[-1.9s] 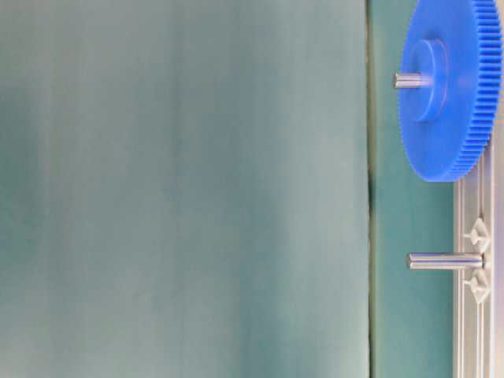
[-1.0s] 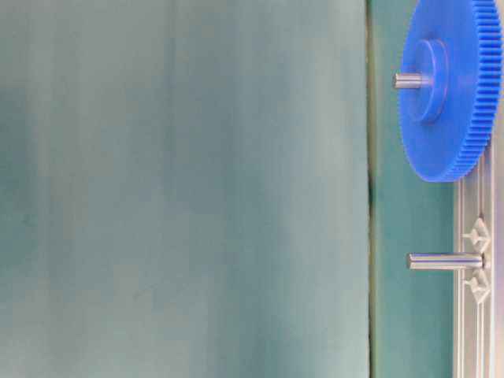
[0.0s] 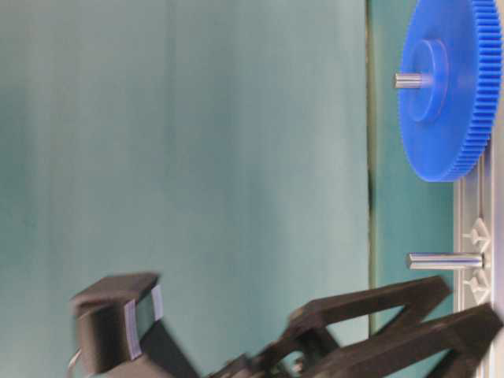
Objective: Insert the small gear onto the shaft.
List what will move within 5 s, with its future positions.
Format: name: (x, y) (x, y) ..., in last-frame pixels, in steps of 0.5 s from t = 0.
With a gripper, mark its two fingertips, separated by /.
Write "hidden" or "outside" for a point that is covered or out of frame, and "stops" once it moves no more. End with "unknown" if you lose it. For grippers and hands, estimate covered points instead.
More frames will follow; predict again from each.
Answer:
small blue gear: hidden hidden hidden hidden hidden hidden hidden (471, 255) (374, 259) (394, 267) (405, 262)
black robot gripper: (447, 287)/(499, 319) (488, 284)/(502, 316) (502, 283)/(502, 314) (502, 283)/(502, 314) (502, 282)/(502, 312) (502, 281)/(502, 308) (502, 259)/(502, 283) (434, 247)/(470, 261) (341, 252)/(366, 261) (363, 259)/(388, 270) (374, 252)/(403, 263)

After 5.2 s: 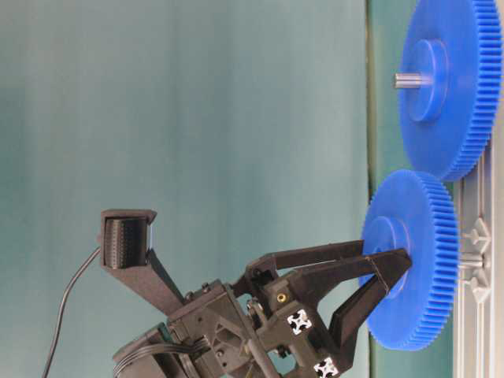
small blue gear: (409, 260) (409, 261) (409, 262) (409, 262) (409, 262) (409, 262) (409, 263) (439, 263) (462, 262) stops
black robot gripper: (378, 248)/(409, 259) (378, 250)/(408, 261) (377, 253)/(407, 265) (372, 267)/(404, 281) (366, 287)/(398, 304) (360, 268)/(390, 279) (364, 256)/(392, 262) (351, 257)/(374, 260) (323, 258)/(342, 260) (288, 270)/(304, 277) (264, 305)/(277, 323)

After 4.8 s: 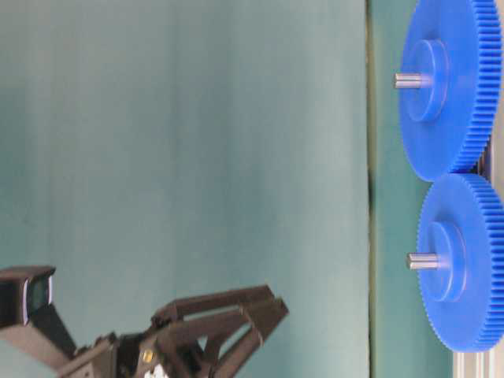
black robot gripper: (271, 292)/(286, 307) (251, 327)/(261, 352) outside outside outside outside outside outside outside outside outside

